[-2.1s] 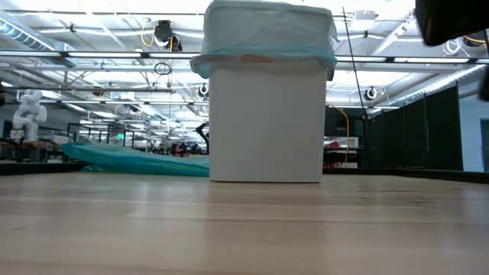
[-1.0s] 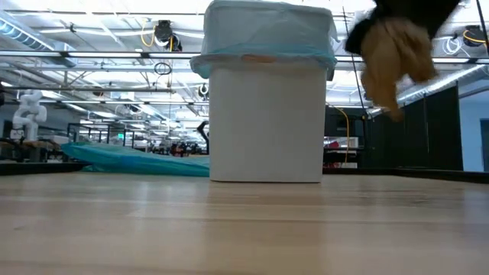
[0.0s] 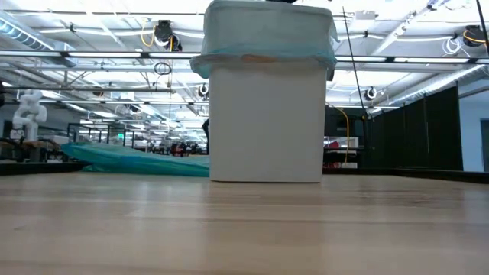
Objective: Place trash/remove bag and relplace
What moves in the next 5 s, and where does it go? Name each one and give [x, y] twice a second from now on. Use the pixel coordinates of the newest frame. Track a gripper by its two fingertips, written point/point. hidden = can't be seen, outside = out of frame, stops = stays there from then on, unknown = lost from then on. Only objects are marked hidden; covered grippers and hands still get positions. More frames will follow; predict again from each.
left gripper: outside outside [190, 24]/[188, 21] [186, 11]/[183, 8] [190, 37]/[188, 33] [196, 48]/[194, 50] [202, 52]/[200, 60] [203, 54]/[201, 61] [204, 57]/[203, 61] [205, 46]/[203, 49] [204, 17]/[203, 19]
right gripper: outside outside outside [338, 28]/[341, 25] [336, 45]/[338, 43] [337, 49]/[339, 47] [338, 50]/[341, 48] [338, 50]/[340, 47] [337, 49]/[340, 46] [336, 47]/[338, 44] [326, 38]/[328, 35]

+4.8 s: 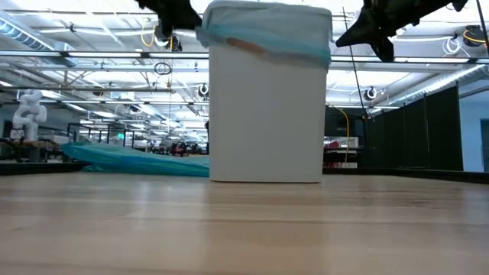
white trash bin: [267, 93] [256, 92] [256, 92] [242, 90] [228, 87] stops
translucent pale blue bin liner: [267, 31] [257, 28] [258, 28] [244, 21] [231, 14] [231, 14] [231, 14] [228, 10] [229, 7] stops
teal plastic bag: [139, 160] [136, 160] [136, 160] [133, 159] [130, 158] stops
left gripper: [205, 27]/[203, 30] [203, 2]/[202, 3] outside outside outside outside outside outside outside outside outside
right gripper: [335, 45]/[337, 43] [313, 27]/[314, 23] [312, 59]/[313, 50] [313, 47]/[314, 37] [314, 36]/[316, 24] [315, 66]/[313, 51] [300, 62]/[304, 47] [296, 47]/[298, 41] [296, 19]/[297, 17] [299, 5]/[300, 2] [300, 5]/[302, 2]

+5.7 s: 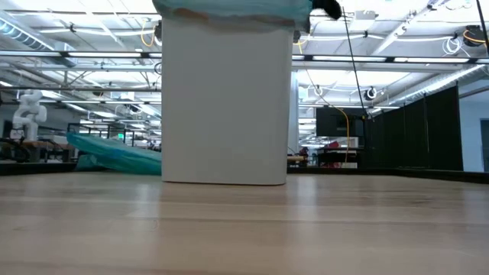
right gripper: [303, 5]/[304, 2] [304, 17]/[306, 12] outside outside outside outside outside outside outside outside outside

